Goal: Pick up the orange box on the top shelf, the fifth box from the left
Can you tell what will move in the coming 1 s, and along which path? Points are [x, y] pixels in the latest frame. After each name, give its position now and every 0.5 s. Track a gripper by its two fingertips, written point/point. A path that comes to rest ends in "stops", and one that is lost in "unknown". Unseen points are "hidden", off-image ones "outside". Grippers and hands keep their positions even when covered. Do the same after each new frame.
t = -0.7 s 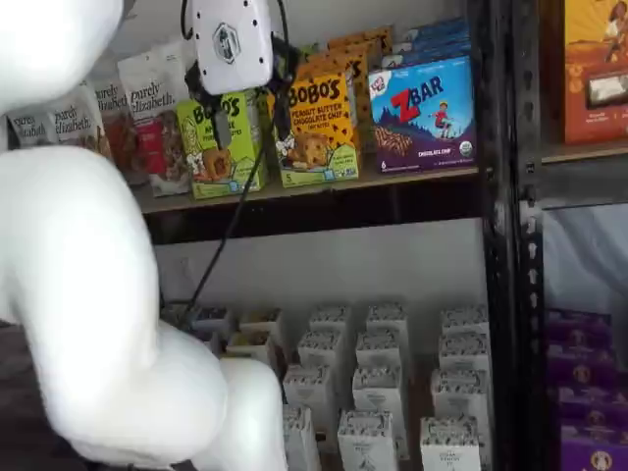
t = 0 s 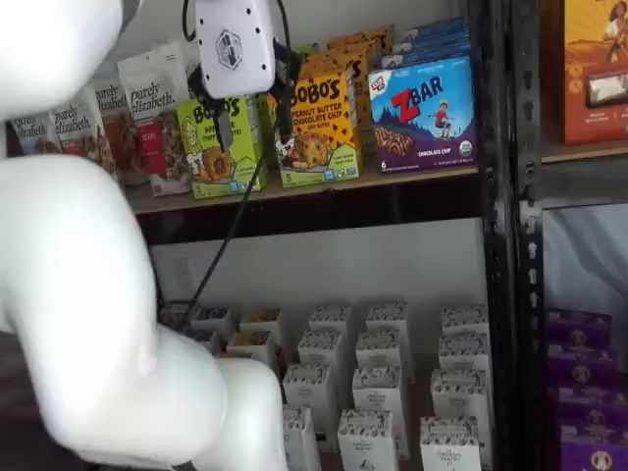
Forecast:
gripper: [233, 144]/[288, 138] [249, 140]/[301, 131] [257, 134]/[307, 128]

